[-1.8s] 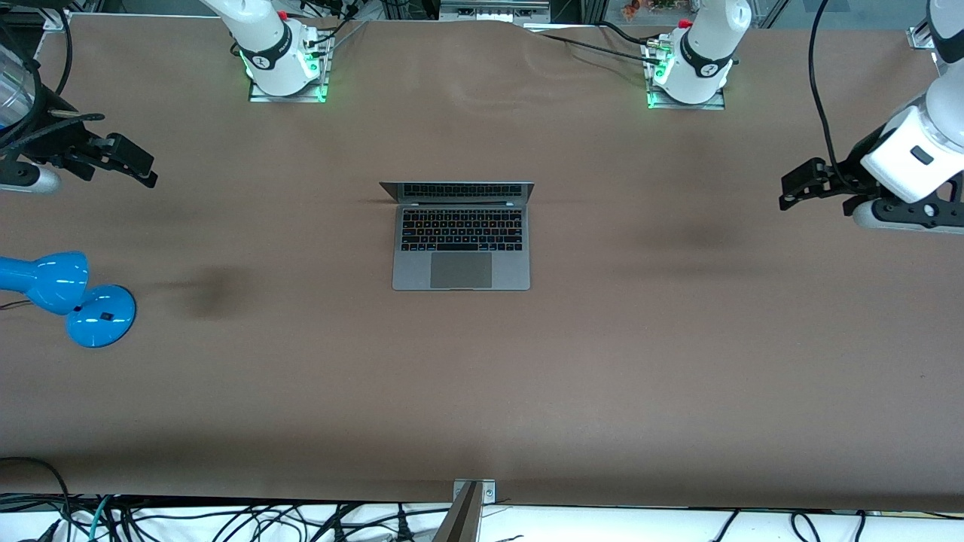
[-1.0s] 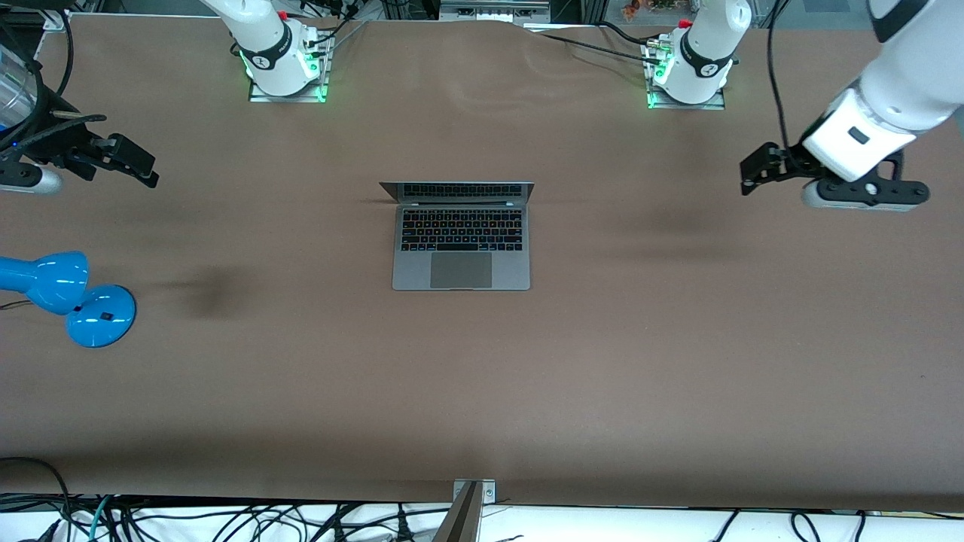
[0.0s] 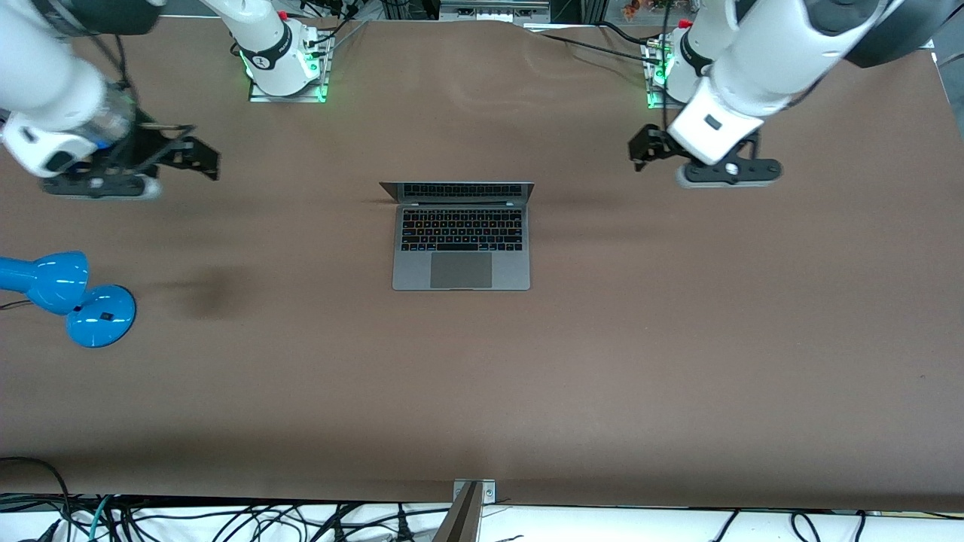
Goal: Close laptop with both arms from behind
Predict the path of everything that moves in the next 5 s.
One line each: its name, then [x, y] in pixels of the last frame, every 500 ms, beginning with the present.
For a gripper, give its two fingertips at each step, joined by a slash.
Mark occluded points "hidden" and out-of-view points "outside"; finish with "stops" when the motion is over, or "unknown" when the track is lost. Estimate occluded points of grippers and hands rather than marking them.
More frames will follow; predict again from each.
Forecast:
robot's left gripper: [638, 167]/[692, 166] [597, 166]/[646, 162] [556, 158]/[600, 153] [536, 147]/[565, 143] [540, 139]/[541, 139] [521, 150]/[521, 150] [518, 169]/[518, 169] [514, 188]/[515, 187] [516, 212]/[517, 212] [518, 231]/[519, 231] [518, 242]/[518, 241]
robot's right gripper: [157, 174]/[213, 176] [252, 155]/[305, 145] [301, 147]/[347, 136] [358, 140]/[388, 136] [388, 152]/[389, 152] [393, 162]/[394, 162] [394, 179]/[395, 179] [385, 200]/[387, 200] [388, 218]/[390, 217] [396, 237]/[397, 237] [398, 255]/[399, 255]

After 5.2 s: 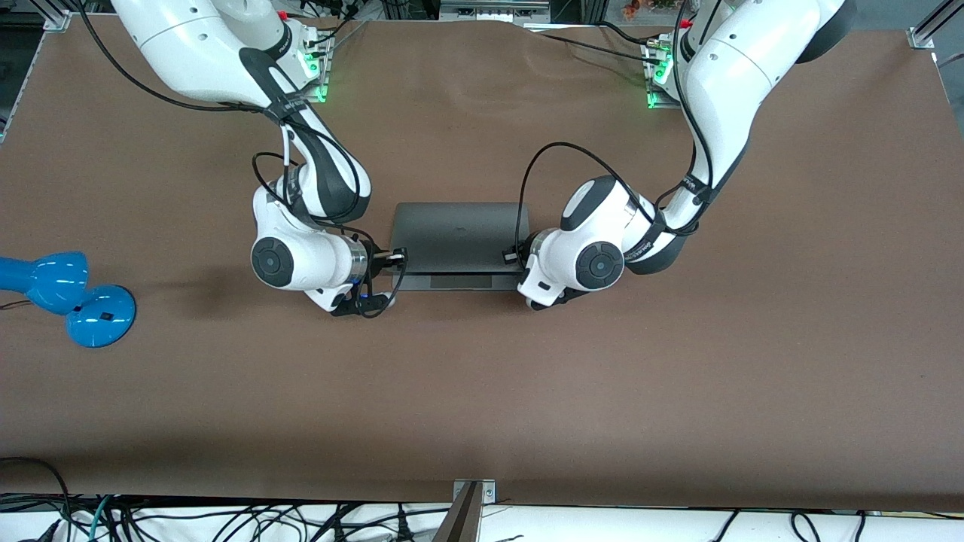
robot's left gripper: [518, 245]/[518, 245] [519, 257]/[520, 257] [518, 265]/[518, 265] [519, 268]/[519, 268] [512, 272]/[528, 267] [503, 278]/[539, 265] [510, 273]/[548, 261] [564, 245]/[611, 237] [616, 202]/[670, 197] [679, 171]/[739, 169] [703, 148]/[764, 147]
robot's right gripper: [398, 261]/[399, 260] [397, 274]/[398, 274] [399, 282]/[400, 282] [400, 287]/[401, 287] [398, 291]/[412, 288] [349, 276]/[388, 266] [207, 245]/[258, 239] [139, 216]/[196, 214] [106, 203]/[164, 204] [102, 199]/[161, 200] [103, 194]/[161, 195]

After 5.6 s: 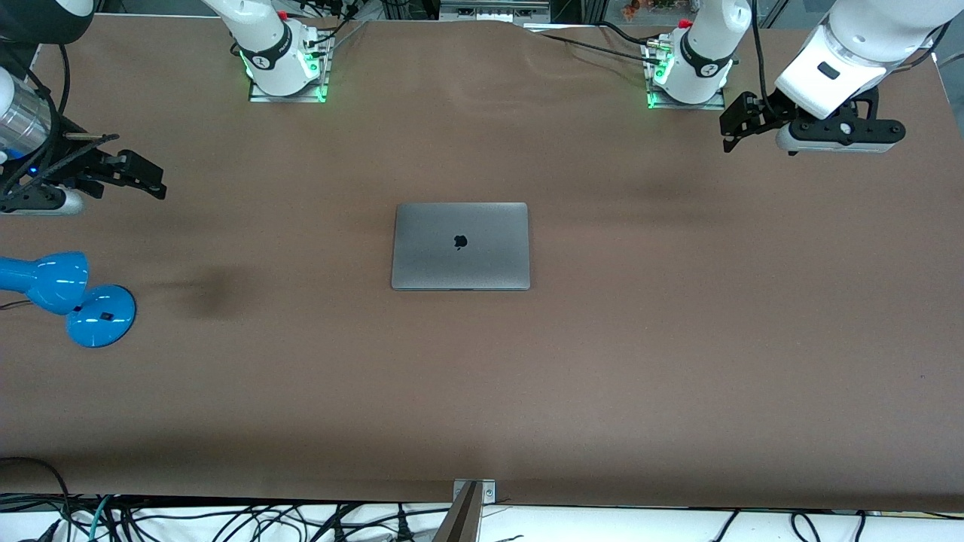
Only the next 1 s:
robot's left gripper: [726, 148]/[786, 150] [717, 159]/[777, 163] [731, 177]/[792, 181]

